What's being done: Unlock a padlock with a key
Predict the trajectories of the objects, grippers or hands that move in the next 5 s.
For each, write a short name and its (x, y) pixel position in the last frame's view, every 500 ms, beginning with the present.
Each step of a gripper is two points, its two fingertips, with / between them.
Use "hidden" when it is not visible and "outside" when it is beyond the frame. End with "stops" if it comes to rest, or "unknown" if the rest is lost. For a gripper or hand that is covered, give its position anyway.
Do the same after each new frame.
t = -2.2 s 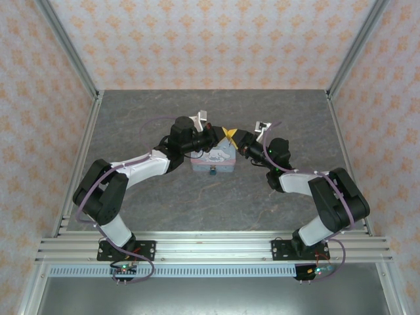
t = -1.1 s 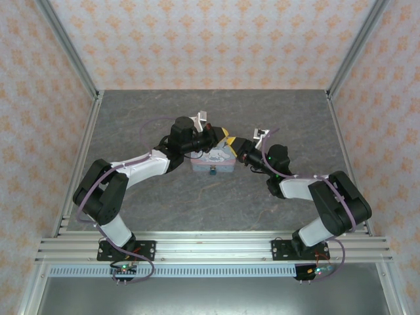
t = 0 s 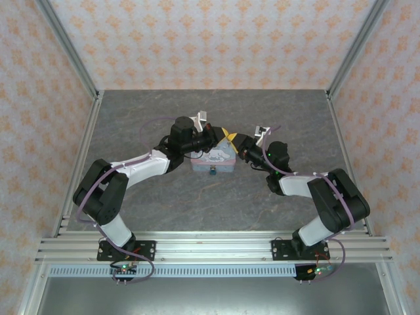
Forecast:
small silver key: (228, 141) (227, 141) (226, 141) (226, 141) (227, 143) (228, 146) (228, 149) (227, 150) (225, 152) (224, 148) (224, 146)
robot's left gripper: (231, 135)/(231, 135) (231, 136)/(231, 136) (231, 135)/(231, 135) (230, 135)/(230, 135) (229, 136)/(229, 136) (206, 141)/(218, 131) (187, 169)/(204, 164) (202, 178)/(217, 177) (207, 176)/(219, 176) (211, 170)/(221, 171) (216, 167)/(224, 168)
robot's right gripper: (226, 140)/(227, 141) (226, 141)/(227, 142) (225, 142)/(225, 142) (226, 141)/(226, 141) (226, 142)/(226, 142) (228, 146)/(228, 146) (230, 148)/(230, 148) (227, 152)/(227, 152) (225, 151)/(225, 151) (224, 146)/(224, 146) (225, 144)/(225, 144)

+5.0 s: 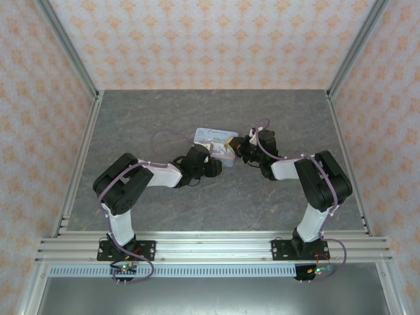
small silver key: (224, 146) (225, 145) (225, 145) (225, 145) (225, 145) (226, 145) (226, 145) (226, 152) (226, 169) (229, 167) (230, 162)
robot's left gripper: (216, 167)/(224, 168) (218, 164)/(226, 163) (219, 164)/(226, 163) (219, 165)/(225, 162) (220, 166)/(225, 163) (220, 165)/(224, 163) (221, 164)/(222, 163) (221, 166)/(222, 165) (221, 163)/(222, 162) (222, 163)/(223, 162) (221, 159)/(222, 158)
robot's right gripper: (225, 144)/(225, 144) (225, 144)/(225, 144) (225, 143)/(225, 143) (225, 143)/(225, 143) (225, 143)/(225, 143) (225, 143)/(225, 143) (225, 143)/(225, 143) (229, 145)/(229, 145) (228, 174)/(228, 174) (229, 168)/(229, 168) (229, 162)/(229, 162)

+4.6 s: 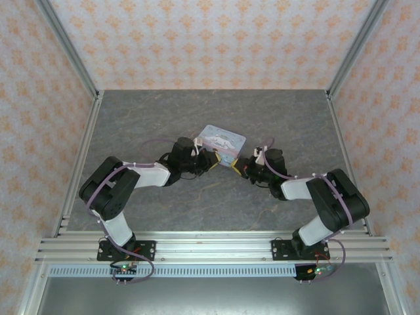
small silver key: (230, 166) (230, 161) (226, 162) (228, 163) (226, 163) stops
robot's right gripper: (230, 166)/(230, 166) (230, 163)/(230, 163) (227, 163)/(227, 163) stops

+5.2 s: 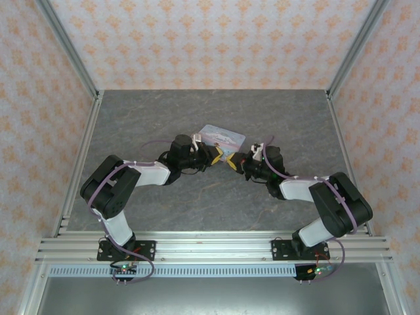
light blue tin box: (221, 143) (221, 143) (221, 143) (221, 143) (220, 142) (220, 142) (218, 141) (216, 140) (215, 140) stops
small silver key: (224, 160) (224, 162) (224, 161) (223, 160) (224, 159) (223, 158) (222, 157) (221, 155) (220, 154) (221, 154) (219, 150)
robot's right gripper: (225, 161)/(225, 161) (225, 163)/(225, 163) (225, 163)/(225, 163) (224, 161)/(224, 161) (225, 160)/(225, 160) (223, 160)/(223, 160) (222, 158)/(222, 158) (221, 156)/(221, 156) (221, 156)/(221, 156) (222, 155)/(222, 155) (218, 151)/(218, 151)

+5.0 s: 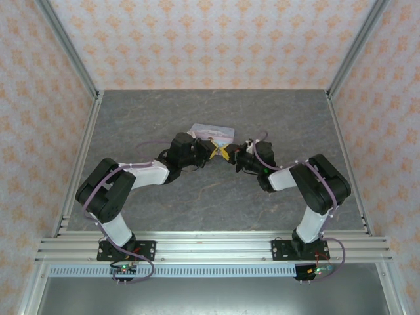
light blue tin box: (212, 139) (211, 138) (214, 139) (217, 142) (220, 144) (222, 145) (223, 145) (223, 145) (223, 144) (222, 144) (223, 148)
small blue padlock: (215, 147) (215, 148) (217, 152) (217, 156) (218, 158) (220, 157) (221, 156) (221, 156) (219, 156) (219, 156) (217, 163)
robot's left gripper: (221, 150)/(221, 149) (221, 151)/(222, 150) (222, 156)/(222, 155) (221, 159)/(222, 158) (222, 162)/(222, 162) (224, 161)/(224, 160) (225, 162)/(225, 161) (225, 162)/(226, 161) (224, 160)/(225, 159) (224, 159)/(224, 158) (219, 168)/(220, 167)
robot's right gripper: (218, 151)/(218, 151) (218, 151)/(218, 151) (216, 150)/(219, 156) (224, 157)/(230, 165) (218, 164)/(224, 162) (221, 171)/(227, 168) (222, 171)/(227, 167) (222, 168)/(226, 164) (221, 163)/(223, 162) (216, 167)/(223, 161) (221, 178)/(232, 174)

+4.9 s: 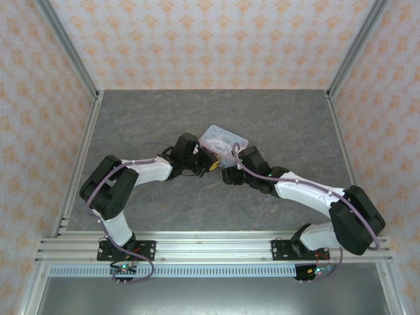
light blue tin box: (223, 147) (222, 150) (222, 150) (220, 142) (217, 136) (217, 136) (217, 136) (217, 136) (219, 142) (222, 147) (224, 150)
small blue padlock: (217, 161) (215, 170) (215, 167) (216, 160) (217, 154) (217, 154) (217, 154) (217, 154) (221, 161) (226, 166) (230, 168)
small silver key: hidden hidden hidden hidden (216, 163) hidden hidden (217, 165) (219, 171) (224, 176) (228, 177)
robot's left gripper: (221, 164)/(222, 164) (212, 176)/(221, 167) (196, 171)/(213, 159) (194, 170)/(211, 158) (190, 159)/(207, 148) (185, 152)/(201, 139) (186, 153)/(202, 140) (186, 153)/(202, 140) (186, 153)/(202, 141) (187, 155)/(205, 143) (189, 156)/(210, 149)
robot's right gripper: (222, 177)/(232, 172) (218, 178)/(229, 177) (214, 175)/(225, 176) (218, 144)/(228, 146) (222, 164)/(230, 165) (210, 162)/(218, 162) (210, 162)/(218, 162) (213, 161)/(215, 161) (218, 167)/(219, 167) (223, 173)/(224, 173) (227, 176)/(232, 176)

